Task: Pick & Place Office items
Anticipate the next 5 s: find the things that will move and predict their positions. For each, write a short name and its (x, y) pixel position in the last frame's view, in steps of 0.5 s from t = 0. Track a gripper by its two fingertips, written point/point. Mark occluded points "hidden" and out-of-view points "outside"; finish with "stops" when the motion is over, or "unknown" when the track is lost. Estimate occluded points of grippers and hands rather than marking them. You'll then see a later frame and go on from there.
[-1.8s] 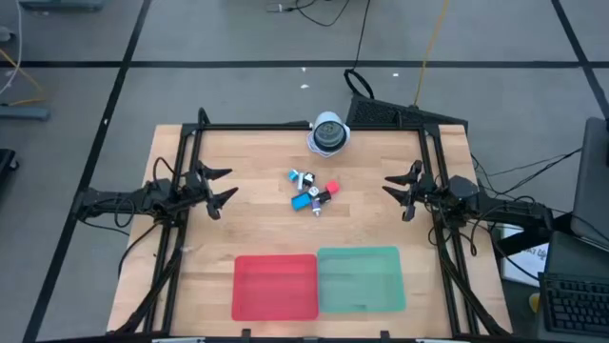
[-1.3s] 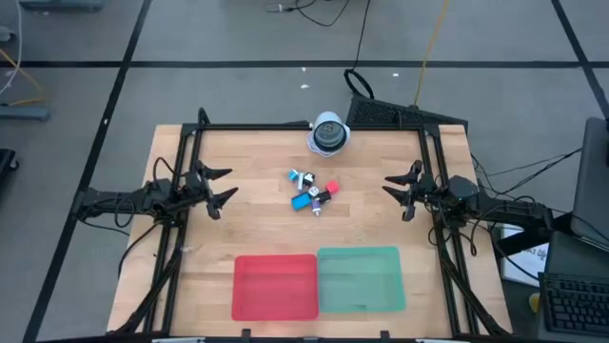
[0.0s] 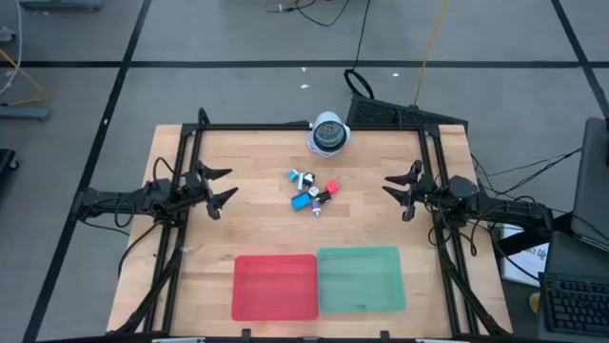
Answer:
robot's left gripper: (233, 171)/(238, 188) (233, 171)/(238, 188) (229, 166)/(233, 180) (242, 168)/(249, 182) (272, 152)/(283, 165) (287, 164)/(297, 177) (288, 167)/(297, 180) (289, 168)/(296, 179) (291, 173)/(296, 180) stops

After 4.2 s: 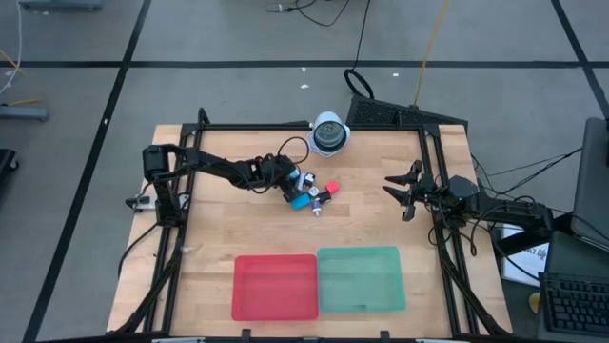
small blue and white charger plug: (294, 174) (294, 173) (294, 170) (292, 173) (283, 212) (273, 258) (266, 278) (262, 284) (259, 287) (256, 292) (254, 293)
robot's left gripper: (290, 173)/(296, 181) (291, 172)/(296, 178) (293, 166)/(297, 172) (291, 170)/(294, 178) (286, 209)/(285, 219) (274, 254)/(270, 265) (267, 275)/(263, 284) (260, 280)/(257, 289) (260, 281)/(256, 291) (258, 278)/(255, 291) (264, 271)/(262, 280)

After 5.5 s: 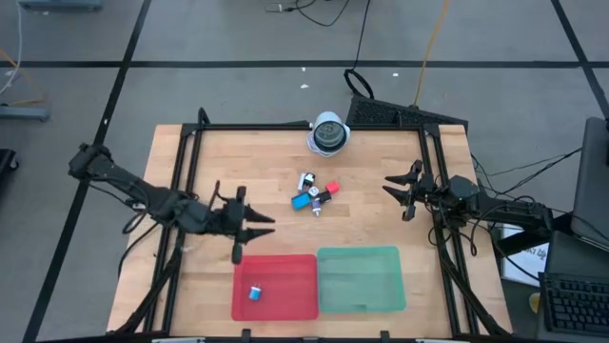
robot's left gripper: (276, 221)/(276, 229) (280, 194)/(280, 200) (258, 176)/(260, 182) (250, 178)/(251, 183) stops
robot's right gripper: (382, 189)/(383, 182) (382, 189)/(383, 182) (382, 189)/(383, 182) (383, 187)/(385, 180) (392, 176)/(393, 170) (384, 172)/(384, 165) (345, 187)/(350, 173) (332, 187)/(333, 173) (333, 195)/(332, 182) (328, 194)/(331, 184) (330, 195)/(332, 187)

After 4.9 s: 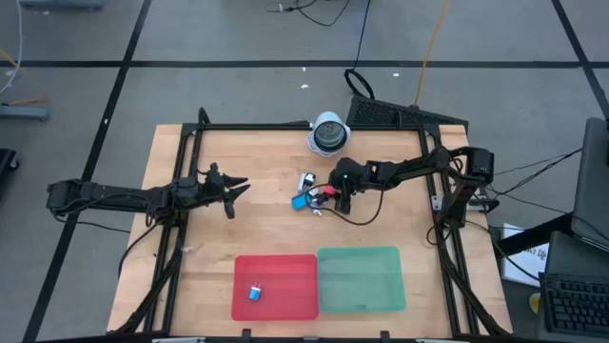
red charger plug: (330, 189) (341, 174) (343, 179) (337, 190) (330, 193) stops
robot's left gripper: (248, 180)/(250, 185) (248, 177)/(250, 182) (247, 175)/(249, 179) (254, 177)/(257, 182) (292, 181)/(297, 192) (323, 187)/(329, 200) (326, 184)/(333, 197) stops
robot's right gripper: (330, 195)/(332, 187) (342, 180)/(344, 172) (344, 183)/(345, 174) (337, 199)/(337, 189) (330, 196)/(331, 187) stops

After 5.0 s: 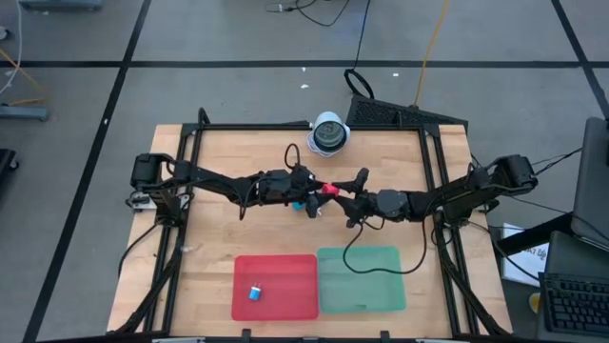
red charger plug: (330, 190) (330, 187) (326, 175) (304, 167) (286, 205) (268, 244) (262, 268) (263, 272) (263, 271) stops
robot's left gripper: (328, 184)/(334, 194) (330, 183)/(333, 189) (325, 173)/(328, 180) (303, 165)/(305, 173) (275, 191)/(274, 200) (268, 241)/(263, 251) (265, 265)/(260, 276) (265, 269)/(260, 280) (265, 269)/(260, 280) (268, 263)/(263, 278) (270, 256)/(266, 270)
robot's right gripper: (330, 194)/(332, 185) (330, 193)/(332, 184) (344, 184)/(350, 171) (361, 186)/(364, 175) (373, 183)/(375, 175) stops

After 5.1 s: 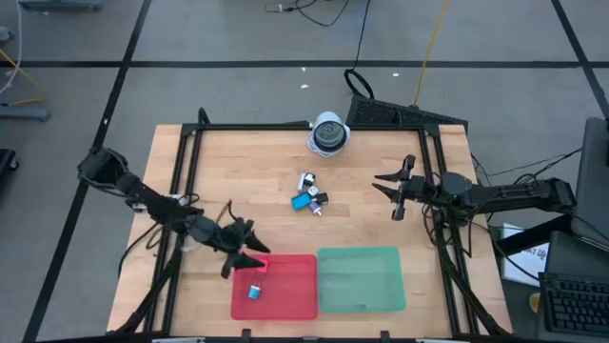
black charger plug: (322, 198) (322, 198) (322, 198) (322, 198) (322, 198) (322, 199) (322, 200) (327, 197) (342, 188) stops
robot's left gripper: (271, 252)/(265, 265) (269, 201)/(269, 212) (273, 185)/(274, 189) (277, 176)/(278, 178) (272, 170)/(275, 175) (270, 168)/(278, 179) (271, 169)/(278, 180) (271, 170)/(278, 181) (271, 170)/(278, 181) (275, 178)/(280, 187) (285, 182)/(289, 192)
robot's right gripper: (374, 182)/(376, 176) (375, 182)/(376, 176) (372, 186)/(373, 180) (356, 195)/(360, 183) (331, 200)/(333, 187) (322, 206)/(322, 193) (321, 205)/(321, 196) (327, 199)/(327, 191) (343, 190)/(344, 182) (343, 192)/(344, 184) (342, 196)/(343, 187)

